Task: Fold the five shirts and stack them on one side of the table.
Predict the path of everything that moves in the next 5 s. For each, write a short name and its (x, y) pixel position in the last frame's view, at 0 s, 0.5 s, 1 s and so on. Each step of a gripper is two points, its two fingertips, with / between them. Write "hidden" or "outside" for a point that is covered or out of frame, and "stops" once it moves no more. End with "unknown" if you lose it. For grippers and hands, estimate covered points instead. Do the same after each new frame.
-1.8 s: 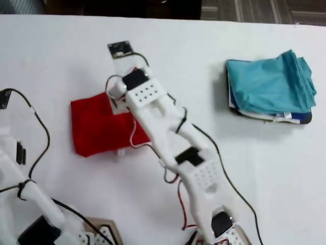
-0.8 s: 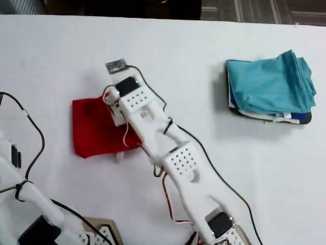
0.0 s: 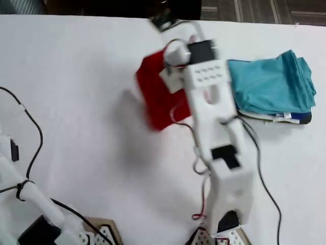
red folded shirt: (180, 85) (237, 70) (263, 80) (268, 78) (273, 76) stops
left gripper: (7, 138)/(2, 138) (16, 130)/(12, 130) (21, 134)/(17, 134) stops
right gripper: (184, 73)/(188, 71) (244, 63)/(248, 62) (280, 71)/(284, 69) (285, 72)/(289, 70) (291, 74)/(295, 72) (293, 72)/(303, 67) (284, 57)/(299, 56) (281, 72)/(296, 71) (290, 65)/(303, 66) (285, 64)/(298, 63) (271, 73)/(283, 68)

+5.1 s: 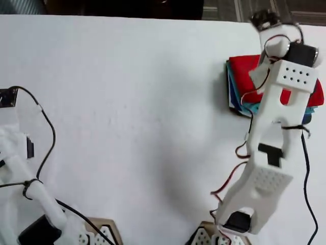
left gripper: (21, 134)/(17, 134) (22, 134)/(17, 134) (28, 127)/(23, 127) (61, 140)/(57, 139) (84, 160)/(79, 158) (80, 163)/(76, 163) (94, 164)/(89, 163) (94, 164)/(89, 163) (85, 163)/(80, 163) (75, 163)/(71, 163) (75, 163)/(71, 163)
right gripper: (268, 75)/(280, 69) (257, 105)/(269, 99) (257, 96)/(268, 92) (238, 119)/(246, 118) (226, 152)/(230, 151) (225, 162)/(229, 162) (220, 164)/(225, 164) stops

